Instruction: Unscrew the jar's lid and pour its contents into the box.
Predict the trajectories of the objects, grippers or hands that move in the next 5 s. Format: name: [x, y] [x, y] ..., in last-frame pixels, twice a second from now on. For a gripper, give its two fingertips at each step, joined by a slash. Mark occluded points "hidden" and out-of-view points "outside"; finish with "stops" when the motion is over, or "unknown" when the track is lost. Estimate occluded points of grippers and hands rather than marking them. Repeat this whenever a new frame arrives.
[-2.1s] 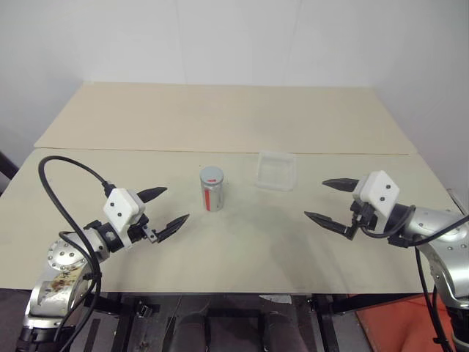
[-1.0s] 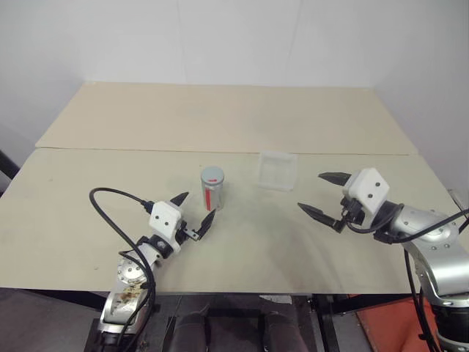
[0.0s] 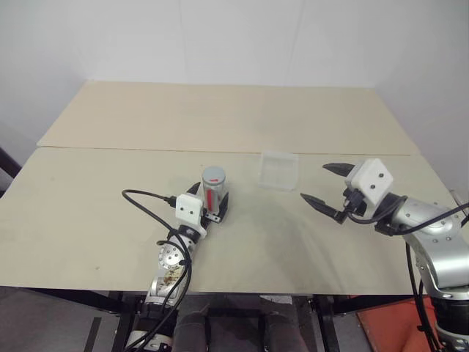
silver jar with red stripe: [214, 191] [214, 191] [215, 191] [223, 192] [235, 194] [237, 195] [240, 200] [239, 204] [239, 202] [241, 198] [241, 194]
grey lid with red mark: [213, 175] [213, 175] [214, 175] [224, 177] [236, 178] [238, 181] [240, 187] [239, 190] [240, 189] [242, 185] [242, 180]
left gripper: [200, 181]/[228, 191] [203, 182]/[226, 189] [206, 183]/[225, 187] [216, 183]/[236, 193] [229, 186]/[247, 200] [230, 187]/[248, 201] [234, 193]/[250, 208] [233, 196]/[249, 211] [233, 194]/[251, 207] [235, 191]/[254, 204] [234, 187]/[252, 201]
right gripper: [322, 166]/[300, 194] [319, 174]/[299, 203] [305, 177]/[286, 207] [255, 173]/[236, 201] [240, 165]/[219, 190] [237, 167]/[220, 188] [236, 174]/[225, 197] [227, 180]/[232, 207] [242, 169]/[246, 205] [254, 161]/[245, 195] [250, 160]/[226, 184]

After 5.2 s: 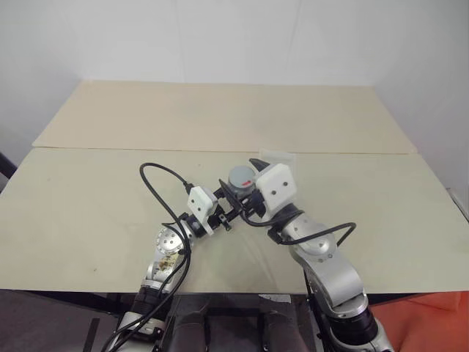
right gripper: [249, 159]/[219, 179] [243, 161]/[223, 183] [237, 163]/[229, 187] [232, 166]/[235, 192] [238, 170]/[245, 208] [261, 144]/[248, 180] [256, 151]/[230, 176] [253, 157]/[222, 176] [258, 161]/[228, 180] [269, 165]/[238, 184] [272, 165]/[242, 185]

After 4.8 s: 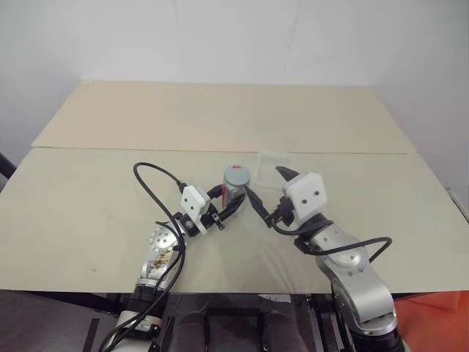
right gripper: [276, 167]/[245, 186] [261, 159]/[232, 180] [243, 150]/[215, 172] [247, 153]/[219, 175] [253, 156]/[225, 178] [261, 160]/[233, 182] [271, 161]/[242, 183] [267, 158]/[239, 181] [238, 146]/[212, 170] [242, 149]/[215, 171] [251, 153]/[224, 176]

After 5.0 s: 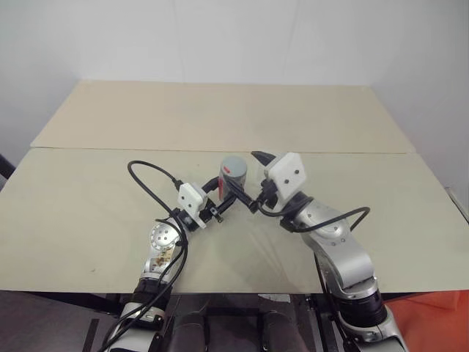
silver jar with red stripe: [232, 183] [232, 184] [232, 184] [234, 184] [235, 185] [235, 187] [236, 190] [238, 200] [238, 200] [237, 201] [239, 195]
grey lid with red mark: [234, 167] [234, 169] [234, 169] [235, 169] [236, 169] [237, 171] [236, 176] [243, 190] [269, 206] [296, 221] [312, 232]
left gripper: [224, 176]/[242, 187] [224, 176]/[242, 187] [225, 176]/[243, 188] [226, 176]/[244, 189] [227, 176]/[245, 190] [228, 179]/[245, 193] [231, 186]/[246, 202] [234, 195]/[249, 213] [233, 194]/[249, 212] [232, 194]/[249, 211] [234, 188]/[250, 204]
right gripper: [251, 153]/[224, 176] [248, 155]/[221, 179] [244, 156]/[219, 178] [242, 158]/[221, 176] [241, 159]/[221, 176] [241, 161]/[222, 179] [238, 164]/[221, 186] [241, 177]/[230, 203] [269, 195]/[256, 215] [296, 213]/[283, 227] [314, 221]/[299, 232]

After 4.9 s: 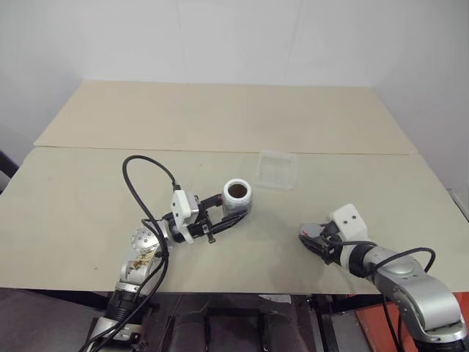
silver jar with red stripe: [237, 201] [248, 169] [260, 138] [270, 132] [273, 134] [258, 131] [228, 156] [221, 169] [220, 171] stops
left gripper: [232, 194]/[248, 211] [244, 163]/[258, 178] [257, 131]/[268, 144] [274, 124]/[272, 138] [283, 131]/[269, 136] [257, 120]/[264, 138] [220, 152]/[238, 155] [212, 165]/[231, 169] [204, 174]/[226, 183] [196, 183]/[222, 197] [166, 202]/[188, 230]
right gripper: [313, 224]/[299, 235] [319, 208]/[297, 219] [326, 191]/[295, 203] [329, 189]/[296, 199] [332, 193]/[298, 202] [325, 193]/[292, 203] [308, 190]/[278, 202] [300, 188]/[271, 200] [298, 191]/[270, 203] [296, 193]/[268, 207] [315, 199]/[299, 229]

